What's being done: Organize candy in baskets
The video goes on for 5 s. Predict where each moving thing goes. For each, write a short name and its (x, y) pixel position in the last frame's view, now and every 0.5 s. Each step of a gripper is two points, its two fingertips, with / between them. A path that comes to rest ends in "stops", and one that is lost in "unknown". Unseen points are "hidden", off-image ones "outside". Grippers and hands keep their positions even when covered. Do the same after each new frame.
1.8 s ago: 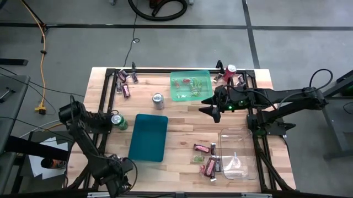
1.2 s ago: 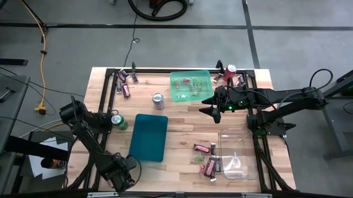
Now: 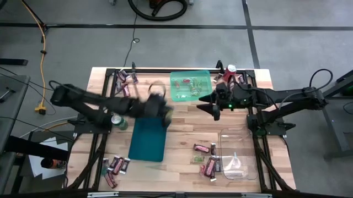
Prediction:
robot's left gripper: (174, 107)/(174, 107) (185, 82)/(186, 83) (176, 91)/(180, 96) (151, 139)/(152, 148) (155, 128)/(159, 136) (155, 110)/(160, 118) (155, 105)/(160, 113) (145, 92)/(150, 100) (134, 82)/(139, 90) (146, 79)/(153, 86) (154, 81)/(161, 87)
robot's right gripper: (197, 106)/(199, 100) (196, 100)/(199, 94) (197, 100)/(199, 93) (197, 109)/(199, 102) (202, 156)/(203, 146) (199, 163)/(199, 153) (196, 164)/(196, 155) (191, 155)/(191, 154) (196, 108)/(196, 108) (195, 82)/(195, 82) (191, 79)/(196, 75)

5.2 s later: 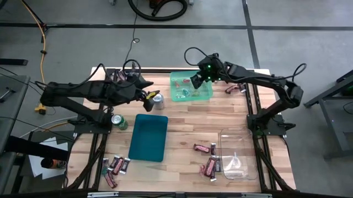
robot's left gripper: (154, 83)/(159, 91) (152, 118)/(154, 126) (113, 150)/(113, 158) (112, 165)/(109, 172) (109, 163)/(105, 170) (107, 164)/(103, 171) (104, 167)/(99, 174) (103, 165)/(100, 170) (104, 170)/(102, 172) (104, 169)/(104, 169) (106, 171)/(104, 175)
robot's right gripper: (191, 78)/(197, 74) (186, 102)/(191, 96) (193, 115)/(198, 108) stops

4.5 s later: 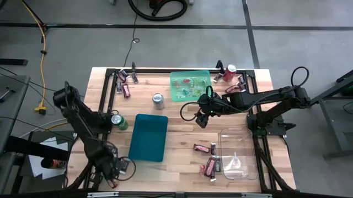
robot's left gripper: (104, 169)/(104, 169) (106, 171)/(104, 175) (106, 170)/(104, 179) (103, 170)/(101, 179) (103, 176)/(103, 176) (159, 131)/(159, 131) (177, 82)/(177, 82) (186, 77)/(187, 80) (180, 85)/(184, 90) (172, 99)/(175, 105) (164, 92)/(168, 98)
robot's right gripper: (195, 114)/(200, 107) (195, 114)/(200, 107) (196, 115)/(200, 107) (196, 114)/(201, 106) (196, 113)/(201, 105) (196, 108)/(201, 100) (202, 93)/(208, 87) (202, 92)/(209, 87) (204, 94)/(210, 88) (204, 97)/(210, 91) (199, 133)/(202, 125)

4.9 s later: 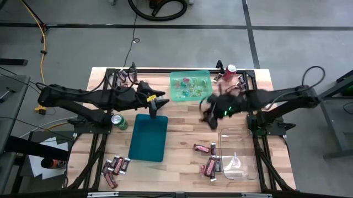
red wrapped hard candy: (202, 169) hidden hidden hidden hidden hidden hidden hidden (199, 87) stops
robot's right gripper: (199, 122)/(203, 115) (201, 153)/(202, 144) (205, 171)/(204, 161) (201, 178)/(199, 168) (204, 176)/(201, 167) (200, 159)/(200, 158) (193, 99)/(194, 99) (197, 75)/(199, 74) (191, 79)/(197, 75) (202, 138)/(204, 130) (200, 151)/(201, 142)

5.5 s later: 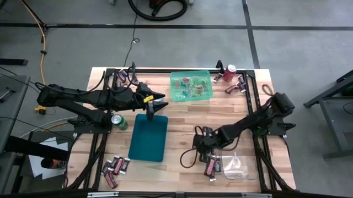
brown wrapped chocolate bar: hidden (172, 128) (153, 133) stops
brown wrapped chocolate bar: (118, 166) (118, 166) (118, 166) (118, 166) (118, 166) (118, 166) (118, 166) (118, 166) (118, 166) (128, 161) (142, 148)
robot's left gripper: (165, 96)/(168, 103) (160, 91)/(161, 98) (159, 89)/(160, 97) (158, 89)/(160, 97) (159, 90)/(161, 97) (144, 136)/(145, 144) (114, 159)/(120, 164) (117, 156)/(123, 160) (117, 158)/(122, 162) (119, 163)/(120, 164) (148, 136)/(148, 136)
robot's right gripper: (198, 147)/(198, 146) (169, 126)/(169, 126) (151, 131)/(152, 128) (161, 136)/(163, 128) (193, 133)/(196, 126) (200, 128)/(204, 121) (199, 124)/(203, 118) (199, 124)/(203, 118) stops

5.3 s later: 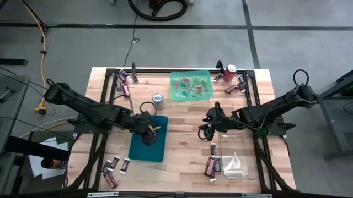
brown wrapped chocolate bar: (154, 135) (161, 135) stops
robot's left gripper: (153, 133)/(154, 134) (152, 131)/(155, 135) (163, 116)/(163, 121) (164, 101)/(163, 107) (162, 90)/(160, 97) (161, 88)/(160, 95) (161, 90)/(160, 95) (163, 94)/(162, 100) (165, 96)/(164, 101) (164, 92)/(164, 97) (164, 90)/(164, 95)
robot's right gripper: (199, 127)/(203, 121) (198, 127)/(202, 121) (194, 125)/(197, 118) (194, 126)/(197, 119) (193, 127)/(196, 121) (192, 126)/(195, 120) (192, 129)/(194, 123) (195, 154)/(196, 147) (209, 176)/(209, 168) (208, 175)/(207, 166) (208, 171)/(205, 163)

